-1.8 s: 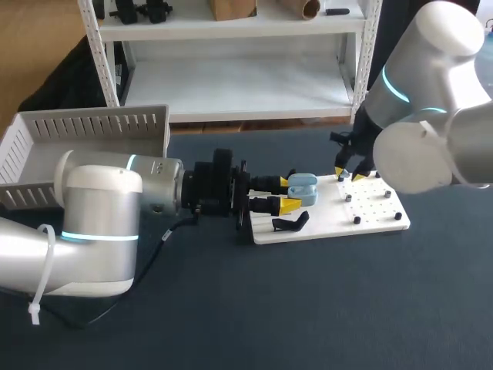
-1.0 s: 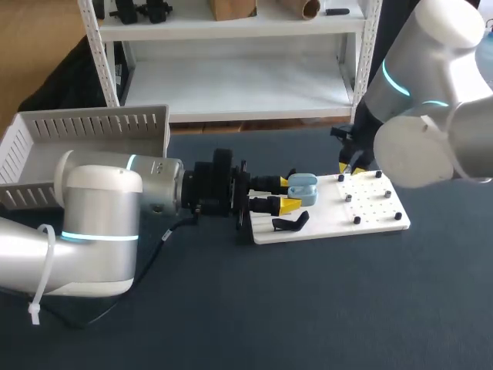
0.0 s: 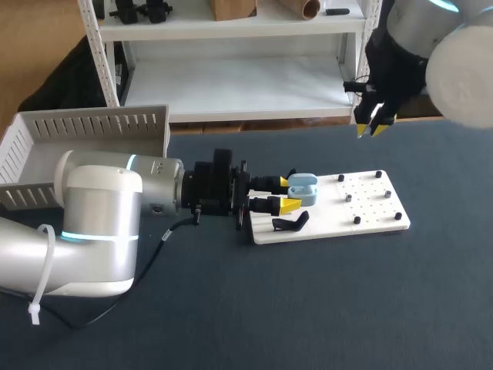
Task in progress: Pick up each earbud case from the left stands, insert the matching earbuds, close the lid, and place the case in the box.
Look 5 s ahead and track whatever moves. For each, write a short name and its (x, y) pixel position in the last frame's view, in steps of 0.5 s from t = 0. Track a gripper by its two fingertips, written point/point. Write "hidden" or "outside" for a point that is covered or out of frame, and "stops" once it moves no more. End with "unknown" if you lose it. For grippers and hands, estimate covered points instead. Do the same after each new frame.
light blue earbud: (367, 131) (344, 146) (320, 161) (305, 172) (293, 181) (293, 183) (295, 184) (297, 184) stops
robot's right gripper: (362, 133)/(371, 133) (369, 134)/(378, 134) (318, 150)/(327, 148) (295, 184)/(304, 182) (285, 181)/(294, 179) (292, 178)/(301, 176) (293, 181)/(302, 179) (293, 183)/(301, 181) stops

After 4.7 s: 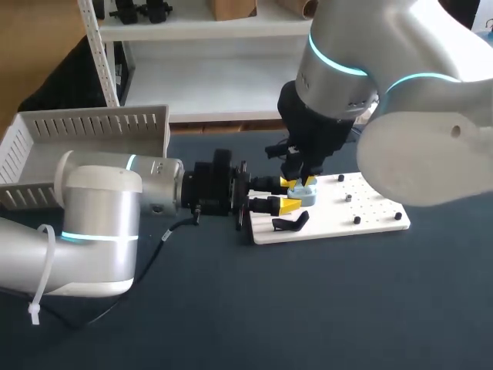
robot's right gripper: (294, 184)/(302, 182) (294, 186)/(303, 184) (295, 189)/(303, 187) (285, 188)/(311, 181) (297, 187)/(330, 179) (315, 191)/(345, 185) (310, 193)/(338, 188) (305, 187)/(336, 181) (304, 165)/(354, 165) (307, 171)/(356, 170) (308, 160)/(359, 157)

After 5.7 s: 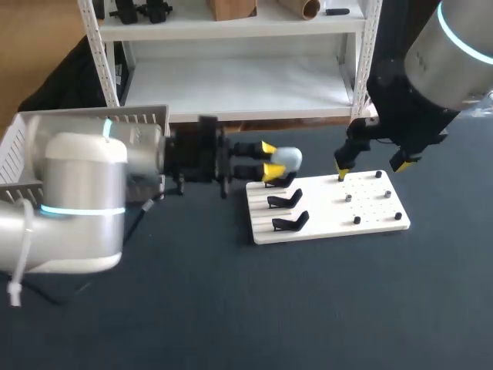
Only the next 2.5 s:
light blue earbud case: (287, 160) (224, 103) (177, 110) (129, 117) (116, 146) (112, 173)
light blue earbud: (286, 156) (224, 100) (177, 108) (129, 115) hidden hidden
robot's left gripper: (281, 155)/(282, 166) (213, 101)/(217, 112) (154, 91)/(161, 100) (119, 116)/(128, 122) (91, 127)/(102, 132) (82, 114)/(113, 129)

